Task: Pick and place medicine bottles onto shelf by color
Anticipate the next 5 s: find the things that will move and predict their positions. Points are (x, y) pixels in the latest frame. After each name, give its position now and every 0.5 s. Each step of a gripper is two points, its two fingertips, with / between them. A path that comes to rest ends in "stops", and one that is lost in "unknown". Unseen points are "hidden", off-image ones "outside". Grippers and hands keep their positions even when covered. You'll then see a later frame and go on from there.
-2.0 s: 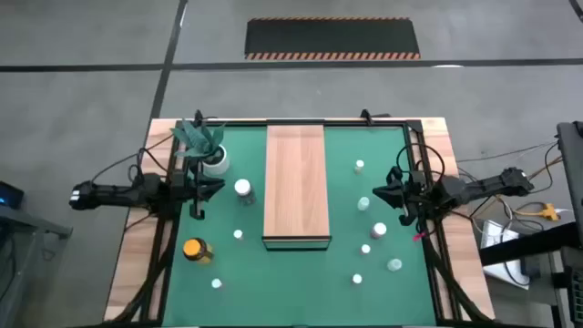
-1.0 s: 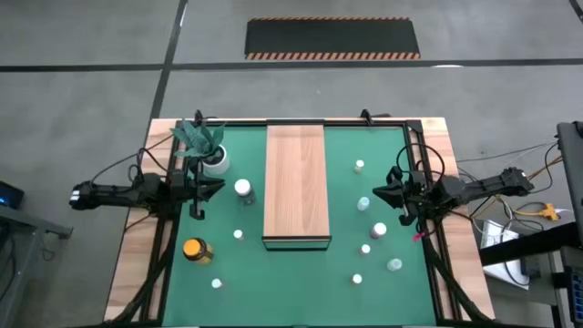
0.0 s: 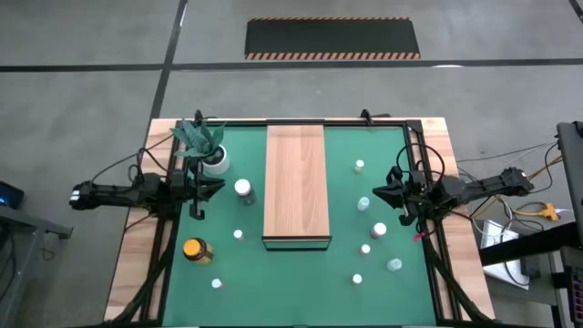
robot's left gripper: (228, 184)/(228, 186) (228, 184)/(228, 186) (228, 184)/(228, 186) (228, 184)/(228, 186) (228, 184)/(228, 186) (228, 184)/(228, 186) (228, 184)/(228, 186) (228, 184)/(228, 186) (228, 184)/(228, 186) (226, 183)/(226, 184) (216, 175)/(216, 177)
robot's right gripper: (367, 195)/(367, 195) (367, 195)/(367, 195) (367, 195)/(367, 195) (367, 195)/(367, 195) (367, 195)/(367, 195) (367, 195)/(367, 195) (367, 195)/(367, 195) (367, 197)/(367, 197) (367, 197)/(367, 197) (367, 197)/(367, 197) (370, 178)/(370, 178)

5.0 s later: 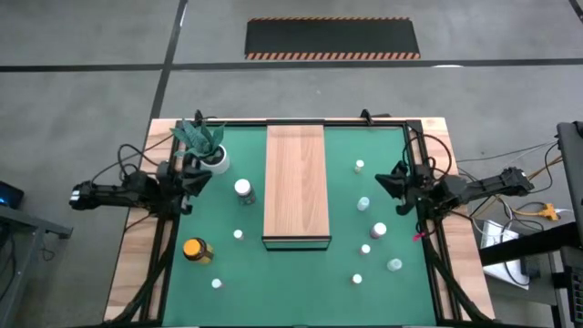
large white-capped medicine bottle: (244, 191) (244, 191) (244, 191) (244, 191) (244, 191) (244, 191) (244, 191) (245, 192) (243, 191) (237, 177) (282, 183)
robot's left gripper: (217, 176)/(217, 177) (215, 166)/(215, 167) (231, 161)/(231, 163) (258, 163)/(258, 165) (242, 176)/(245, 183) (238, 173)/(242, 190) (239, 178)/(243, 194) (241, 182)/(245, 195) (239, 180)/(243, 192) (232, 165)/(236, 179) (282, 172)/(282, 187)
robot's right gripper: (369, 179)/(369, 179) (371, 176)/(371, 176) (373, 175)/(373, 175) (383, 178)/(383, 178) (380, 180)/(380, 180) stops

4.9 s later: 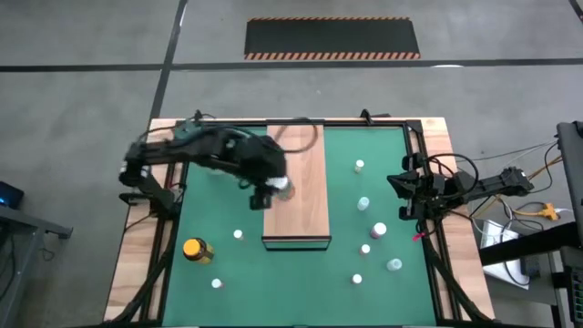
large white-capped medicine bottle: (281, 186) (286, 170) (283, 160) stops
robot's left gripper: (278, 171)/(278, 187) (280, 158)/(285, 172) (277, 148)/(284, 162) (275, 143)/(281, 162) (293, 182)/(293, 205) (281, 194)/(277, 216) (270, 181)/(270, 204) (266, 190)/(267, 208) (273, 182)/(273, 182) (276, 168)/(276, 169) (271, 156)/(271, 156)
robot's right gripper: (377, 182)/(377, 182) (377, 183)/(377, 183) (377, 183)/(377, 183) (377, 183)/(377, 183) (373, 185)/(373, 185) (372, 184)/(372, 184) (360, 177)/(360, 177) (337, 176)/(337, 176) (315, 151)/(315, 151) (293, 147)/(293, 147) (295, 163)/(295, 163)

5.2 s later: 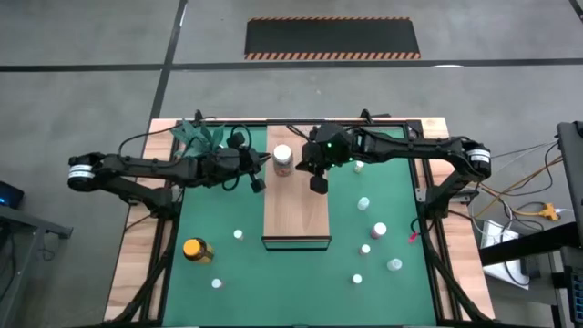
large white-capped medicine bottle: (283, 160) (281, 159) (276, 144) (277, 131) stops
robot's left gripper: (269, 154)/(270, 155) (266, 163)/(266, 164) (267, 167)/(267, 168) (266, 170)/(266, 171) (266, 170)/(266, 170) (267, 189)/(267, 190) (247, 218)/(247, 218) (234, 219)/(237, 231) (235, 224)/(237, 240) (238, 229)/(239, 238) (238, 231)/(239, 237)
robot's right gripper: (296, 168)/(296, 168) (283, 171)/(283, 171) (275, 155)/(275, 155) (278, 141)/(278, 141) (283, 146)/(283, 146) (294, 177)/(294, 177) (313, 202)/(313, 202) (321, 201)/(321, 201) stops

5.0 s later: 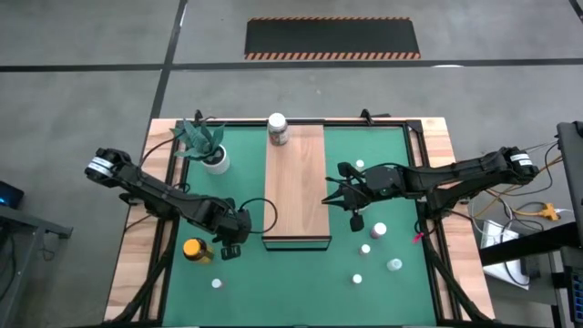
small yellow bottle with white cap: hidden (249, 239) (251, 237) (252, 227) (261, 202) (269, 180) (273, 174) (276, 168) stops
robot's left gripper: (238, 231)/(239, 237) (247, 233)/(248, 238) (248, 233)/(249, 239) (247, 225)/(248, 231) (254, 206)/(256, 212) (269, 169)/(270, 175) (275, 162)/(276, 167) (274, 160)/(276, 170) (270, 163)/(272, 175) (271, 183)/(272, 197) (261, 178)/(262, 192)
robot's right gripper: (321, 202)/(321, 202) (321, 202)/(321, 202) (321, 202)/(321, 202) (321, 202)/(321, 202) (321, 202)/(321, 202) (322, 202)/(322, 202) (323, 203)/(323, 203) (323, 203)/(323, 203) (316, 200)/(316, 200) (293, 174)/(293, 174) (283, 165)/(283, 165)

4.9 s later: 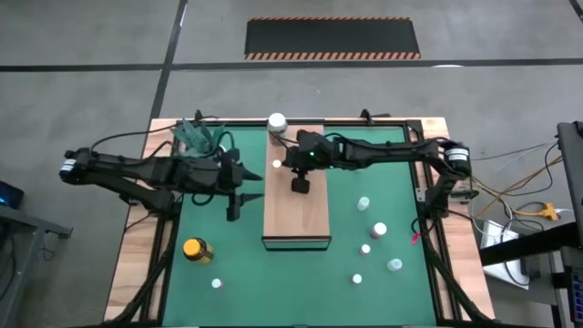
robot's right gripper: (282, 164)/(282, 164) (282, 166)/(282, 166) (281, 168)/(281, 168) (292, 188)/(292, 188) (311, 208)/(311, 208) (335, 200)/(335, 200) (356, 172)/(357, 171) (356, 185)/(365, 179) (359, 200)/(371, 195) (359, 204)/(370, 199) (360, 205)/(366, 203)

